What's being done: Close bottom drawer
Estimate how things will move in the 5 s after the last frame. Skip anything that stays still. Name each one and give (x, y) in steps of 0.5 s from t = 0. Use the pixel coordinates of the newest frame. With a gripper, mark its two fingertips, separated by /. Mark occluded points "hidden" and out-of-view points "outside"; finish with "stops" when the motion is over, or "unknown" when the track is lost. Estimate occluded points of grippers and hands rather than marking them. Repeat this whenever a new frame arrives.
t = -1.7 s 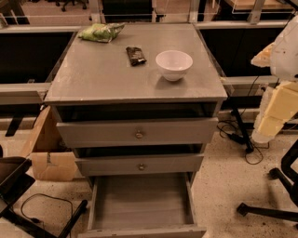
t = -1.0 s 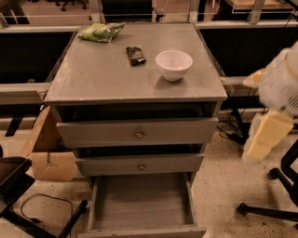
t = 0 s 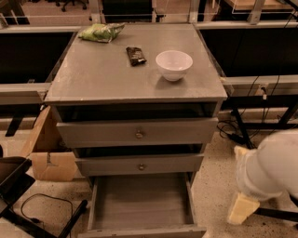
robot gripper with yellow fingers: (236, 148)/(233, 221) (230, 166)/(224, 234) (227, 171)/(221, 236) (224, 177)/(216, 235) (216, 197)/(204, 236) (208, 208)/(199, 236) (200, 218)/(193, 236) (194, 226)/(189, 236) (190, 232)/(187, 236) (185, 236)/(184, 236) (177, 236)/(177, 236)

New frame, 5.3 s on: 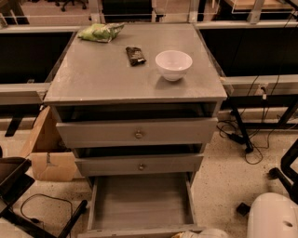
grey bottom drawer: (142, 207) (142, 207) (142, 206) (142, 205) (142, 203) (142, 201) (142, 200) (142, 200) (142, 200) (142, 194) (142, 194)
robot gripper with yellow fingers: (172, 236)/(172, 236) (171, 236)/(171, 236) (169, 236)/(168, 236) (166, 231)/(166, 234) (164, 226)/(163, 230) (162, 224)/(162, 227) (161, 222)/(160, 225) (161, 221)/(160, 228) (162, 220)/(160, 236) (165, 208)/(164, 236) (164, 209)/(162, 236)

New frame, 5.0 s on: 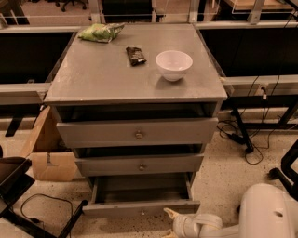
grey bottom drawer: (142, 194) (142, 194) (141, 193) (141, 192) (141, 189) (141, 186) (141, 183) stops
robot gripper with yellow fingers: (164, 209)/(162, 236) (159, 220)/(158, 230) (156, 220)/(155, 223) (154, 214)/(153, 218) (153, 208)/(153, 211) (152, 200)/(152, 203) (150, 191)/(150, 193) (150, 193)/(150, 196) (149, 201)/(149, 205) (148, 211)/(148, 214) (152, 214)/(151, 218)

